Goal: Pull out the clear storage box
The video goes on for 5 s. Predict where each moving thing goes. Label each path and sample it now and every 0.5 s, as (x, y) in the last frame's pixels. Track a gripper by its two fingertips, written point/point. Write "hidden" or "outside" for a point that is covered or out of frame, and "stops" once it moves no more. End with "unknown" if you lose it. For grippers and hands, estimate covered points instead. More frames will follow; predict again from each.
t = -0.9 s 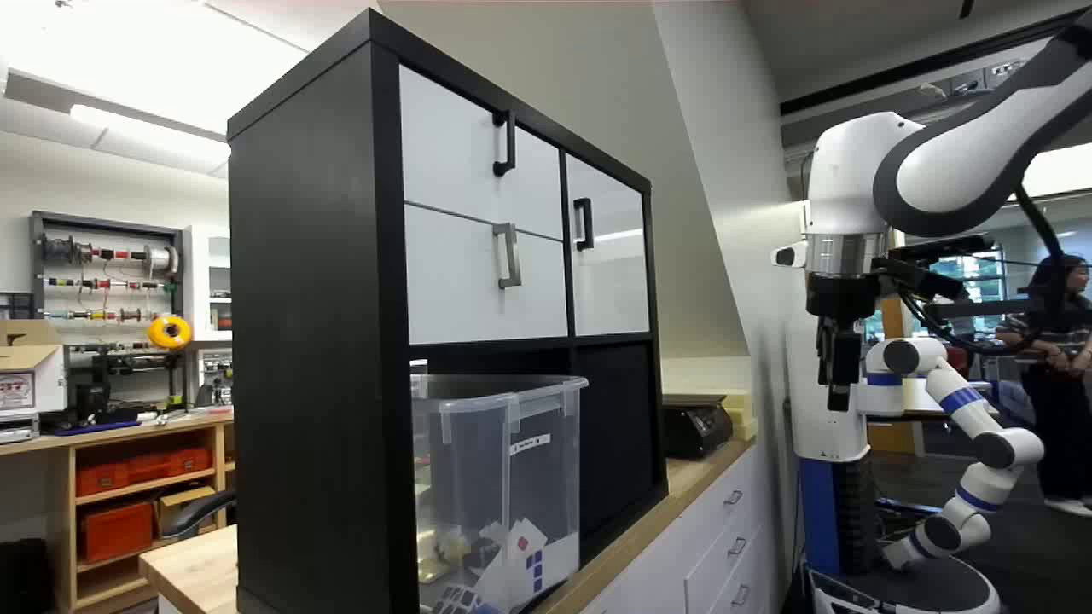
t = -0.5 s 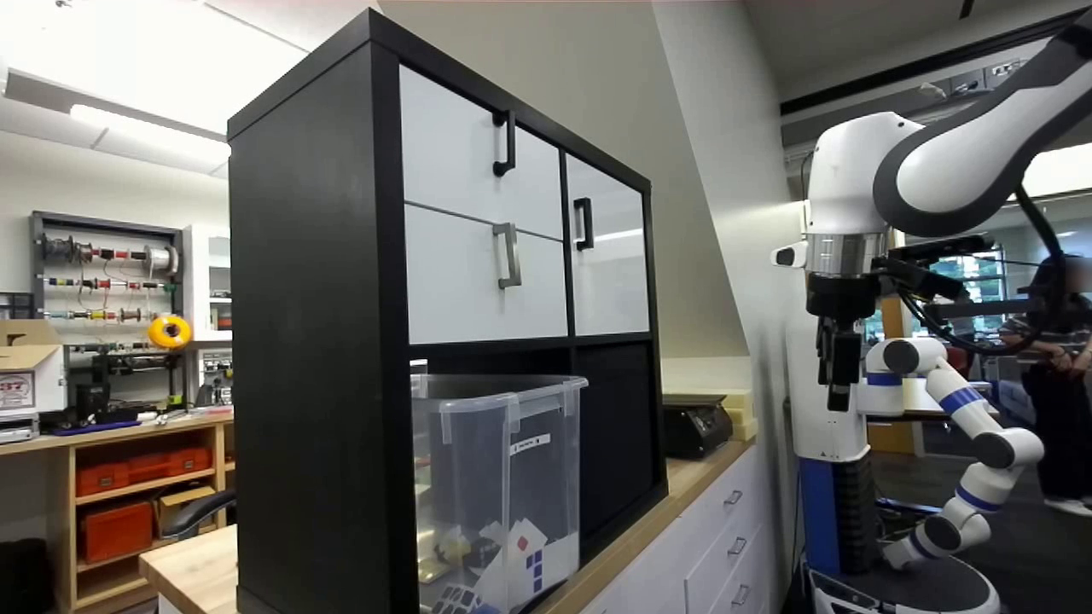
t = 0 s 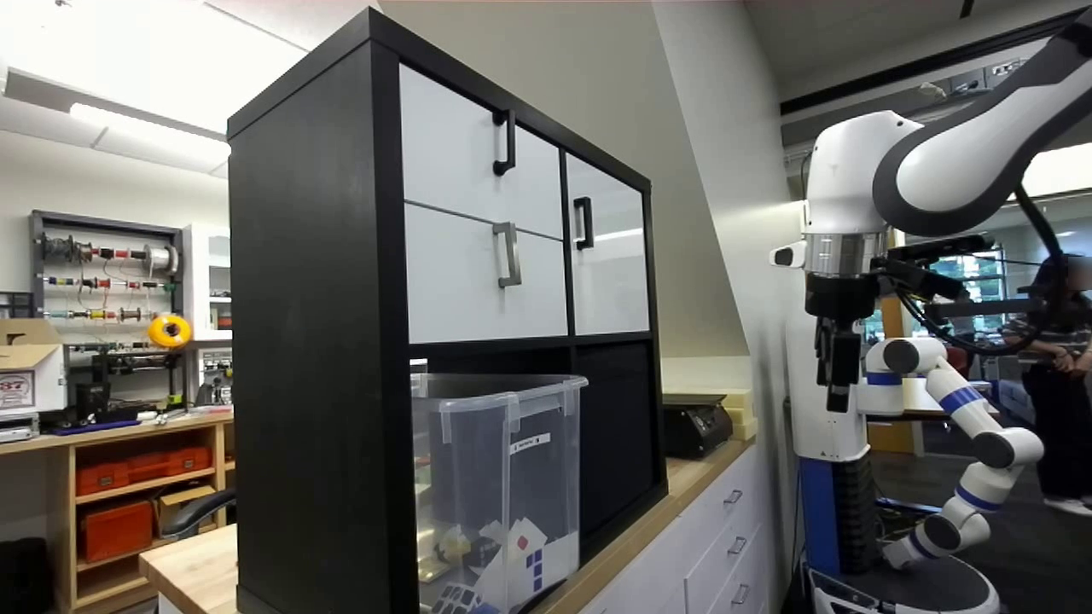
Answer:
gripper: (823, 383)/(835, 408) (810, 386)/(825, 413) (790, 390)/(809, 418) (764, 392)/(782, 418) (719, 394)/(737, 423) (665, 391)/(681, 423) (622, 388)/(638, 423) (620, 392)/(636, 426) (618, 392)/(635, 427) (598, 373)/(611, 409) (565, 356)/(576, 394)

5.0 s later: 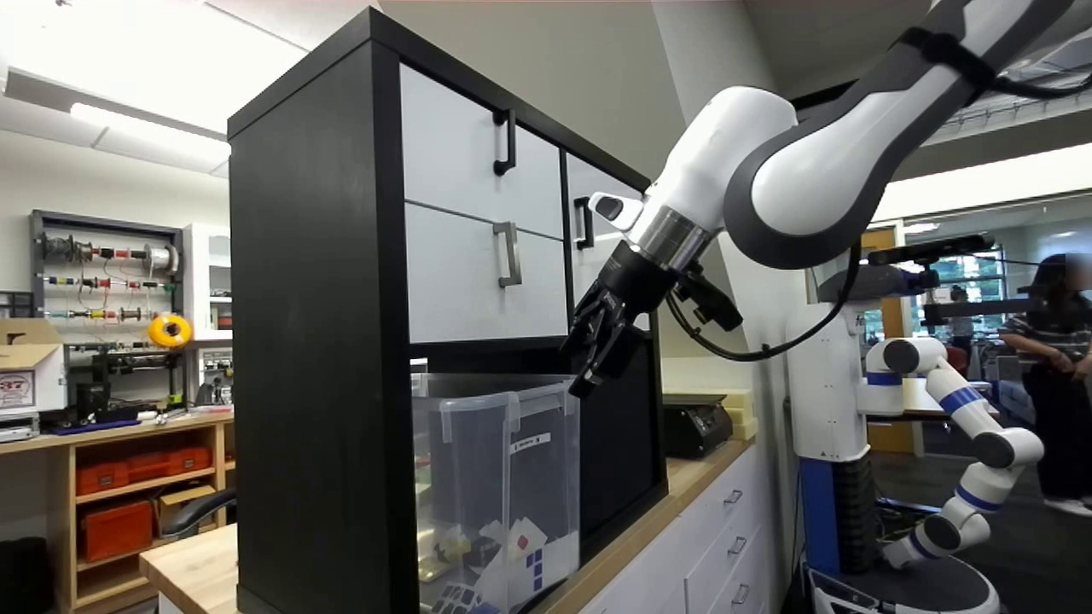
clear plastic storage box: (467, 495) (467, 495) (467, 495) (467, 495) (467, 495) (470, 494) (485, 493) (512, 497) (532, 500) stops
gripper: (565, 356)/(576, 394) (533, 349)/(546, 390) (517, 361)/(531, 404) (522, 382)/(537, 425) (524, 397)/(539, 438) (521, 398)/(529, 418) (543, 399)/(548, 410) (589, 401)/(597, 411) (622, 401)/(632, 413) (628, 377)/(660, 408) (646, 371)/(688, 403)

